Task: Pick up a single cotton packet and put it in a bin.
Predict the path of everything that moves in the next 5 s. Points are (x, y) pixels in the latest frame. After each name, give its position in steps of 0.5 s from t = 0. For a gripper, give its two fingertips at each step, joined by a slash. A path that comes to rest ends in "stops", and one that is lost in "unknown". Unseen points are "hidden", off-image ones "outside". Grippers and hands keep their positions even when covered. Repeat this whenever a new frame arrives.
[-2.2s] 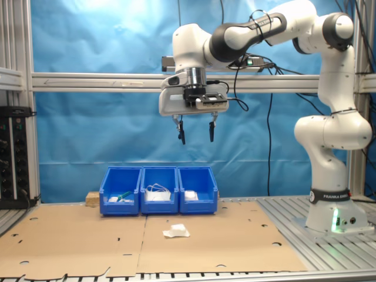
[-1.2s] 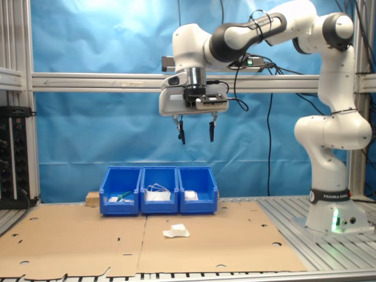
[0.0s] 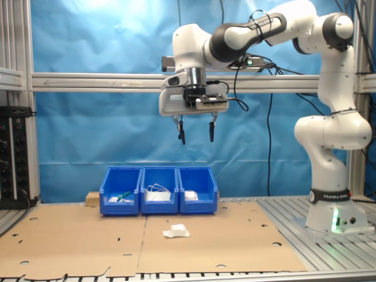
gripper: (185, 145)/(211, 142) (185, 145)/(211, 142) (186, 147)/(212, 144) (183, 156)/(207, 153) (172, 177)/(196, 174) (161, 193)/(183, 189) (165, 207)/(186, 202) (167, 215)/(188, 210) (171, 225)/(191, 219) (171, 231)/(192, 224) (165, 234)/(186, 228)

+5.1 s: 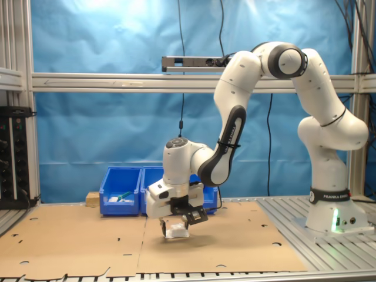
white cotton packet: (177, 231) (177, 231) (177, 231) (177, 231) (177, 231) (176, 231) (175, 225) (174, 213) (174, 201) (175, 186) (178, 168)
gripper: (165, 234)/(186, 228) (164, 234)/(185, 228) (165, 234)/(185, 228) (165, 234)/(185, 228) (165, 235)/(185, 229) (165, 235)/(185, 229) (171, 232)/(178, 231) (172, 231)/(176, 230) (170, 213)/(174, 212) (170, 183)/(174, 183) (174, 167)/(178, 167)

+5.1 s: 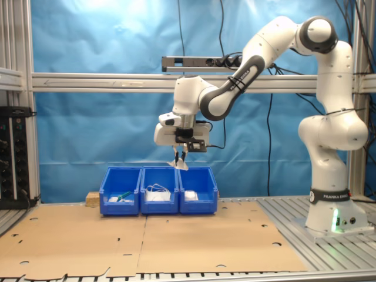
white cotton packet: (179, 164) (189, 160) (194, 160) (194, 160) (194, 160) (194, 160) hidden hidden hidden hidden hidden
gripper: (176, 166)/(180, 166) (187, 163)/(191, 163) (193, 162)/(196, 162) (193, 162)/(196, 162) (193, 162)/(196, 162) (194, 163)/(197, 162) (191, 163)/(200, 162) (187, 164)/(204, 161) stops

